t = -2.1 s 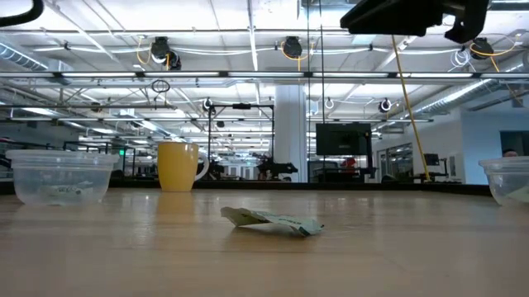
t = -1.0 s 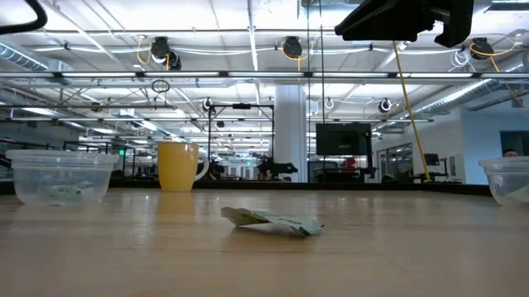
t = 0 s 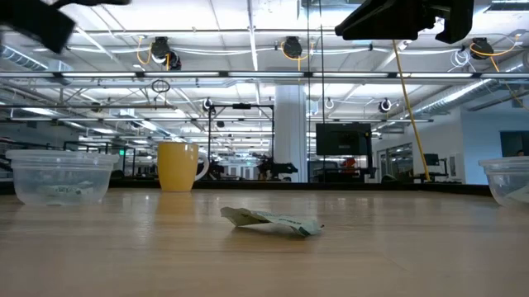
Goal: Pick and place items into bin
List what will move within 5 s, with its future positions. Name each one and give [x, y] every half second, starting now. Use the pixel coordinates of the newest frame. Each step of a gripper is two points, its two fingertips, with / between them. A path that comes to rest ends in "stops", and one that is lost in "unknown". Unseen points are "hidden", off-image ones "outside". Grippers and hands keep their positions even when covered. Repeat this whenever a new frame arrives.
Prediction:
crumpled green paper scrap: [271, 221] [271, 221] [271, 221] [271, 221] [271, 221] [271, 221] [271, 221] [271, 212] [261, 173] [251, 133] [245, 93]
crumpled green paper scrap: hidden [78, 145] [74, 155] [71, 164] [68, 181] stops
robot's left gripper: outside [77, 139]/[77, 139] [80, 142]/[81, 143] [68, 167]/[69, 168] [75, 156]/[76, 160] [157, 84]/[160, 85] [175, 80]/[178, 81] [175, 80]/[178, 81] [174, 81]/[177, 81] [184, 78]/[188, 76] [222, 68]/[228, 62]
robot's right gripper: [341, 41]/[336, 38] [341, 41]/[336, 38] [341, 40]/[336, 39] [344, 43]/[339, 43] [359, 35]/[346, 36] [347, 11]/[305, 24] [281, 194]/[259, 188] [298, 252]/[279, 240] [298, 255]/[297, 254] [261, 156]/[261, 156] [259, 113]/[259, 113]

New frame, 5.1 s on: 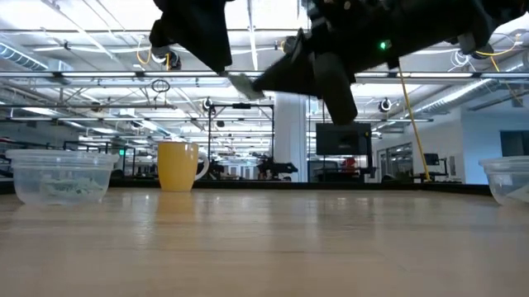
crumpled green paper scrap: [244, 85] [246, 85] [252, 87] [267, 91] [280, 91] [278, 90] [273, 94] [267, 94] [264, 86] [265, 183] [263, 201]
robot's left gripper: [223, 72]/[230, 66] [225, 75]/[231, 69] [227, 81]/[232, 76] [232, 90]/[235, 85] [217, 102]/[217, 99] [207, 113]/[204, 112] [276, 80]/[279, 59] [261, 94]/[262, 80] [264, 93]/[266, 79] [262, 90]/[262, 81] [251, 141]/[249, 140]
robot's right gripper: [257, 96]/[257, 96] [257, 94]/[257, 94] [260, 91]/[260, 91] [283, 100]/[283, 100] [290, 98]/[290, 98] [287, 94]/[287, 94] [284, 97]/[284, 97] [281, 102]/[281, 102] [274, 83]/[274, 83] [278, 99]/[278, 99] [301, 131]/[300, 122]

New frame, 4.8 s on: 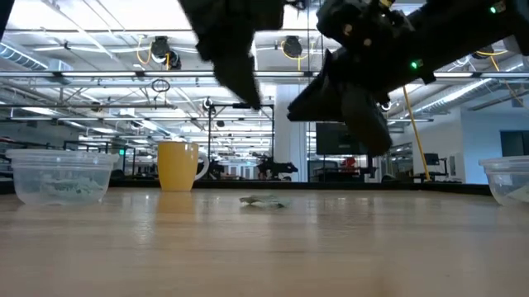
crumpled green paper scrap: [264, 201] [262, 201] [262, 201] [259, 202] [255, 178] [144, 116] [76, 149] [55, 181] [55, 186] stops
robot's left gripper: [258, 105]/[257, 98] [271, 169]/[268, 177] [262, 187]/[261, 196] [255, 198]/[254, 206] [251, 196]/[251, 197] [144, 100]/[144, 100] [42, 156]/[42, 156] [53, 155]/[50, 159] [151, 84]/[154, 84] [204, 48]/[210, 44] [237, 29]/[244, 24]
robot's right gripper: [289, 123]/[290, 118] [332, 81]/[330, 81] [382, 50]/[377, 55] [390, 62]/[385, 67] [399, 69]/[393, 74] [400, 70]/[394, 74] [399, 69]/[394, 73] [395, 70]/[391, 74] outside/[499, 60] outside outside

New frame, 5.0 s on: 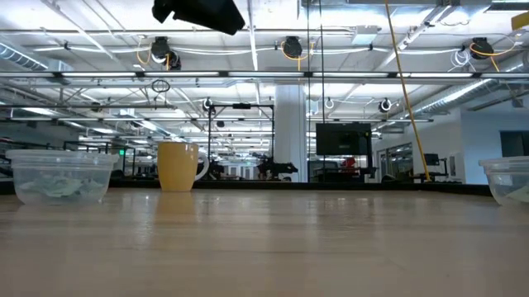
crumpled green paper scrap: hidden hidden hidden hidden hidden [518, 156] [519, 183] [519, 192] stops
robot's left gripper: [237, 29]/[244, 24] [240, 38]/[247, 34] [239, 39]/[246, 36] [239, 40]/[245, 37] [240, 41]/[246, 38] [240, 41]/[246, 38] [243, 38]/[249, 35] [181, 6]/outside [138, 21]/[141, 13] [147, 59]/[147, 49] [143, 90]/[144, 81]
robot's right gripper: outside outside outside outside [508, 108]/[508, 108] [517, 148]/[516, 148] [521, 136]/[507, 136] outside outside outside outside

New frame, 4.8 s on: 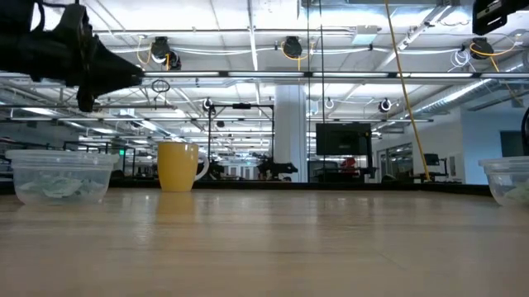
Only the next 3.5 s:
robot's left gripper: [143, 78]/[143, 69] [143, 95]/[144, 86] stops

